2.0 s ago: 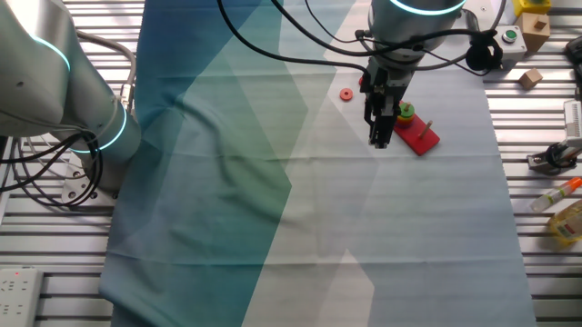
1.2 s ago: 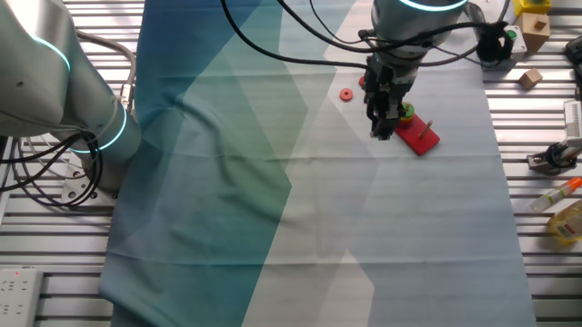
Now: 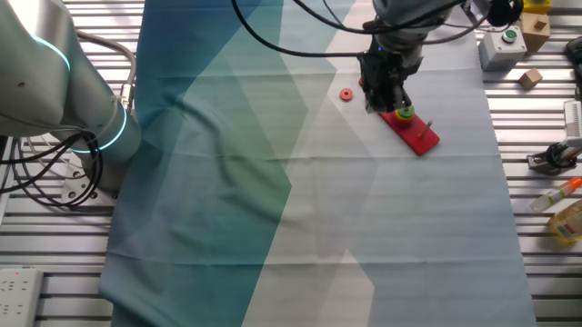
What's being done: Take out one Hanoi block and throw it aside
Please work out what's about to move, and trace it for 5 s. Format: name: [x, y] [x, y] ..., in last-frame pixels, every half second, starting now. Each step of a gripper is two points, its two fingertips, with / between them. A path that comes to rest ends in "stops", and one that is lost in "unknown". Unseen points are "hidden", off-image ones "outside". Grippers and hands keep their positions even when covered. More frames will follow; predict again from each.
gripper: [372, 109]/[372, 109] [391, 100]/[391, 100] [411, 89]/[411, 89] [414, 92]/[414, 92] [411, 87]/[418, 97] [407, 85]/[417, 101] [407, 88]/[415, 103] [406, 93]/[413, 107] [407, 97]/[411, 106] [402, 92]/[413, 115] [398, 95]/[409, 118]

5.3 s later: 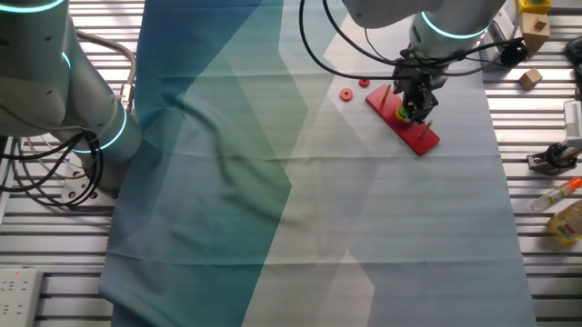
gripper: [398, 96]/[409, 119] [396, 98]/[406, 121] [395, 99]/[404, 122] [399, 96]/[409, 119] [402, 96]/[411, 116] [403, 100]/[409, 115] [400, 102]/[406, 117] [399, 102]/[406, 117] [399, 102]/[406, 117] [400, 107]/[403, 114] [401, 108]/[405, 116]

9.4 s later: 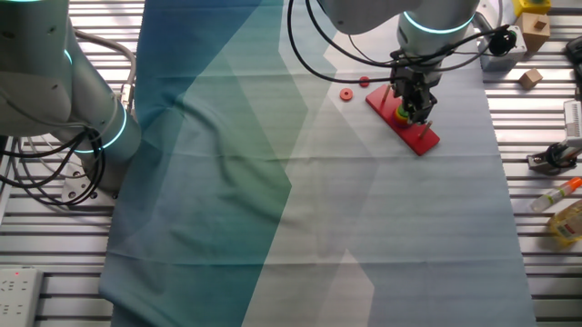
gripper: [399, 99]/[411, 121] [399, 99]/[411, 121] [398, 102]/[411, 123] [400, 101]/[411, 120] [404, 105]/[410, 116] [404, 105]/[410, 115] [405, 105]/[411, 115] [404, 105]/[411, 115] [404, 105]/[411, 115] [406, 97]/[412, 108] [407, 96]/[413, 106]

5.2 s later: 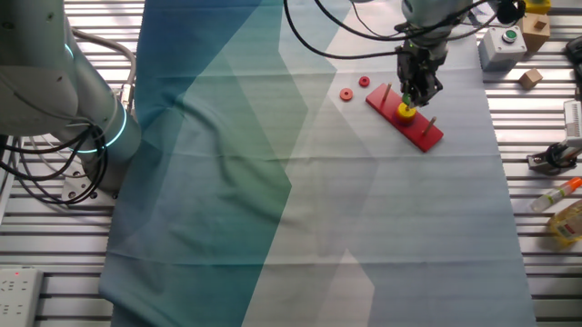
green ring block: [410, 99] [411, 93] [410, 89] [409, 114] [410, 138] [409, 154] [407, 160] stops
gripper: [407, 94]/[413, 105] [407, 86]/[413, 97] [406, 84]/[413, 95] [406, 113]/[414, 124] [409, 136]/[416, 149] [406, 150]/[413, 163] [405, 155]/[411, 168] stops

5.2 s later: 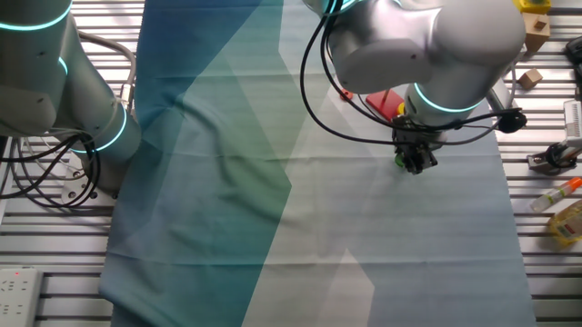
gripper: [401, 155]/[407, 167] [401, 155]/[407, 167] [400, 155]/[407, 168] [397, 150]/[410, 173] [397, 149]/[410, 173] [398, 149]/[410, 173] [399, 148]/[410, 171] [402, 148]/[410, 164] [407, 145]/[408, 148] [407, 136]/[407, 136] [405, 127]/[405, 127]

